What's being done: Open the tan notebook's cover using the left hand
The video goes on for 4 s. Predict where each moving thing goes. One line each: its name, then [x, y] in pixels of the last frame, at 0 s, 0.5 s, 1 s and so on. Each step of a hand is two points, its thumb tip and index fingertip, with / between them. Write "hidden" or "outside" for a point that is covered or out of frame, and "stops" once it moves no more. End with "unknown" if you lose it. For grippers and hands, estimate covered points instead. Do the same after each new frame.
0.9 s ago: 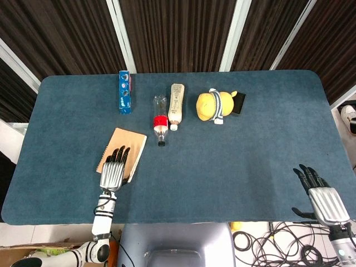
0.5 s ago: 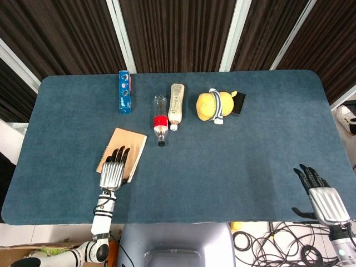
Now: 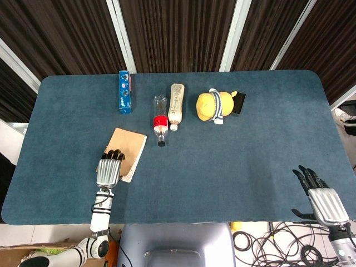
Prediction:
tan spiral notebook: [122, 155] [122, 154] [120, 152] [113, 145] [110, 141] [109, 142] [105, 143] stops
left robot hand: [121, 173]/[123, 157] [117, 169]/[117, 161] [109, 157]/[105, 151] [98, 141]/[86, 139] [87, 142]/[80, 135] [86, 145]/[81, 134] [79, 146]/[73, 121] [68, 166]/[62, 135] [62, 192]/[58, 159]

